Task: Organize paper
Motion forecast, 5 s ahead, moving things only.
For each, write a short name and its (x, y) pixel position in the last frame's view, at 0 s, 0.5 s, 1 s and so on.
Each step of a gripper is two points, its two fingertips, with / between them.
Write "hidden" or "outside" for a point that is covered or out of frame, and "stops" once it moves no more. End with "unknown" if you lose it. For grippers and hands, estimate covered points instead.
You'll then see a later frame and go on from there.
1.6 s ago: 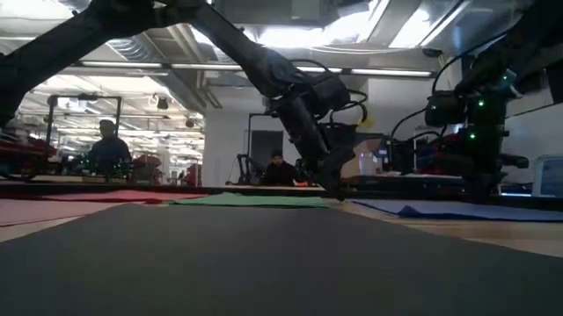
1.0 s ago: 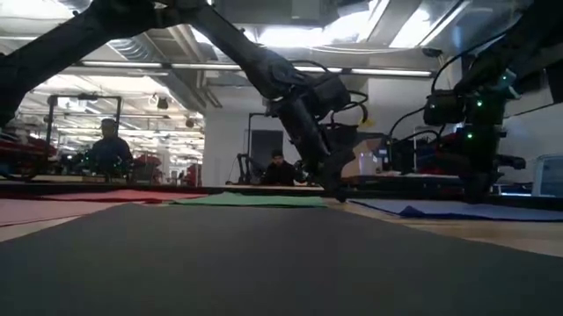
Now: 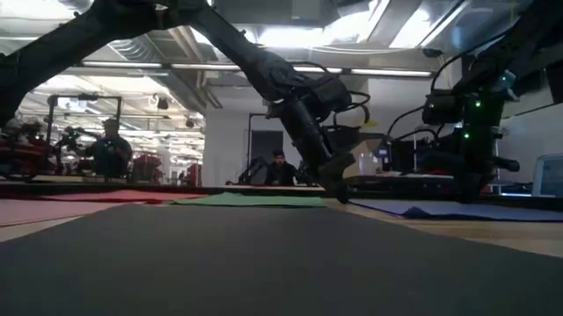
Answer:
left gripper: (343, 203)/(347, 202) (342, 200)/(346, 199) (342, 197)/(345, 196) (338, 196)/(342, 195) (331, 195)/(335, 194) (333, 187)/(336, 186) (341, 174)/(344, 173) (333, 202)/(336, 202) (333, 201)/(336, 200) (330, 201)/(333, 200) (335, 197)/(338, 196)
right gripper: (467, 204)/(463, 203) (466, 204)/(461, 203) (464, 204)/(460, 203) (464, 204)/(459, 203) (464, 204)/(459, 203) (459, 183)/(454, 182) (451, 150)/(447, 148) (447, 141)/(442, 140) stops

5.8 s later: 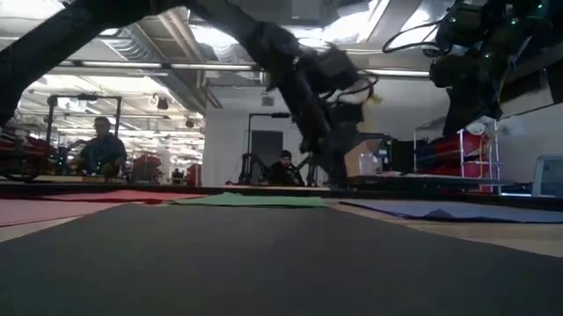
left gripper: (342, 190)/(346, 190) (361, 174)/(365, 171) (337, 122)/(340, 118) (299, 106)/(302, 100) (289, 114)/(292, 107) (289, 113)/(292, 106) (289, 113)/(292, 106) (289, 113)/(292, 106) (289, 113)/(291, 106) (243, 126)/(248, 121) (173, 164)/(181, 160)
right gripper: (448, 140)/(443, 139) (487, 129)/(481, 127) (512, 150)/(504, 148) (515, 205)/(504, 203) (488, 227)/(476, 226) (463, 225)/(451, 224) (450, 224)/(438, 223) (442, 223)/(431, 222) (437, 222)/(426, 221) (424, 217)/(415, 216) (444, 221)/(434, 219)

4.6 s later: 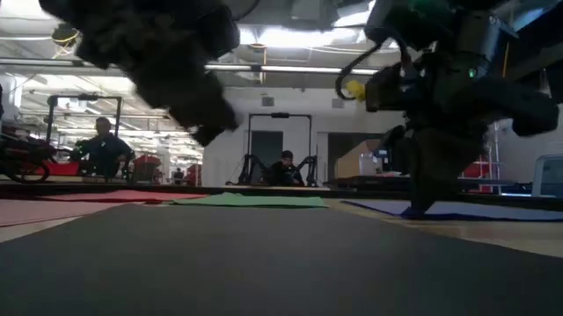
left gripper: (231, 129)/(237, 125) (158, 172)/(167, 169) (84, 216)/(97, 213) (104, 214)/(116, 211) (124, 211)/(135, 209) (143, 209)/(155, 206) (146, 209)/(157, 206) (148, 209)/(160, 206) (168, 133)/(175, 130) outside (153, 26)/(157, 20)
right gripper: (421, 216)/(413, 214) (449, 222)/(439, 221) (478, 228)/(465, 227) (478, 229)/(465, 228) (478, 229)/(465, 228) (478, 229)/(465, 228) (477, 229)/(464, 228) (477, 229)/(464, 228) (484, 195)/(473, 194) (474, 139)/(466, 137) (475, 56)/(469, 51)

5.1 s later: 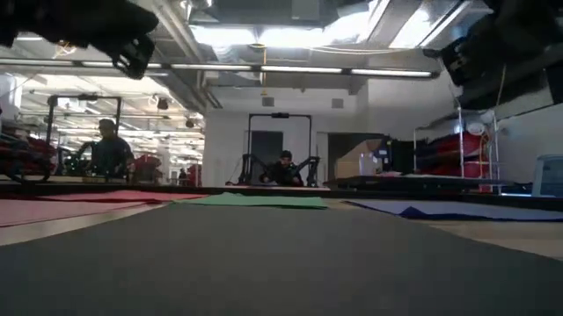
left gripper: (153, 26)/(157, 20) (137, 76)/(140, 70) (77, 47)/(81, 40) (58, 43)/(62, 37) (91, 36)/(94, 30) (128, 65)/(132, 60) (152, 103)/(156, 98) (147, 90)/(151, 85) (143, 77)/(146, 71) (139, 67)/(142, 61) (139, 67)/(142, 61)
right gripper: (476, 38)/(471, 32) (477, 28)/(472, 23) (476, 50)/(472, 45) (468, 68)/(464, 62) (463, 65)/(460, 60) (445, 90)/(442, 86) (427, 148)/(424, 144) (430, 129)/(427, 125) (434, 110)/(431, 105) (436, 95)/(434, 90) (436, 95)/(434, 90)

